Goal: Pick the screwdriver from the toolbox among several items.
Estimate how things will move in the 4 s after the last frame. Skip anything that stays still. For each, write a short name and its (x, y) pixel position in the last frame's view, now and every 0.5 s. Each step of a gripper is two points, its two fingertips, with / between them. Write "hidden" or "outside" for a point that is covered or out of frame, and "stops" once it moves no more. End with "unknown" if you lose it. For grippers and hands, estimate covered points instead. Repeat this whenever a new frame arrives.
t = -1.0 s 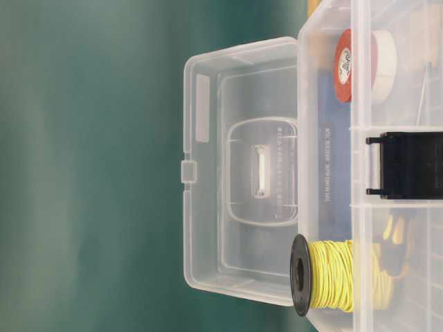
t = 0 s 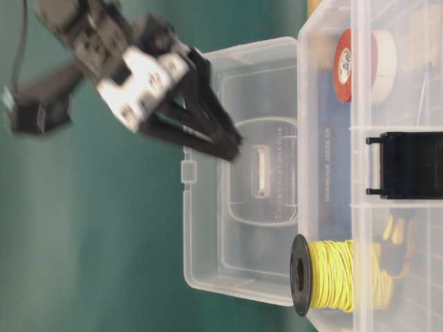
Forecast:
yellow and black screwdriver: (404, 188) (400, 196) (381, 199) (339, 195) (236, 174) (422, 169) hidden hidden hidden
black robot gripper: (233, 158)/(240, 141) (335, 224)/(332, 203) (383, 262)/(373, 241) (345, 259)/(337, 243) (238, 252)/(231, 232) (440, 260)/(429, 243) (373, 248)/(360, 223) (305, 235)/(292, 203) (265, 228)/(251, 192)

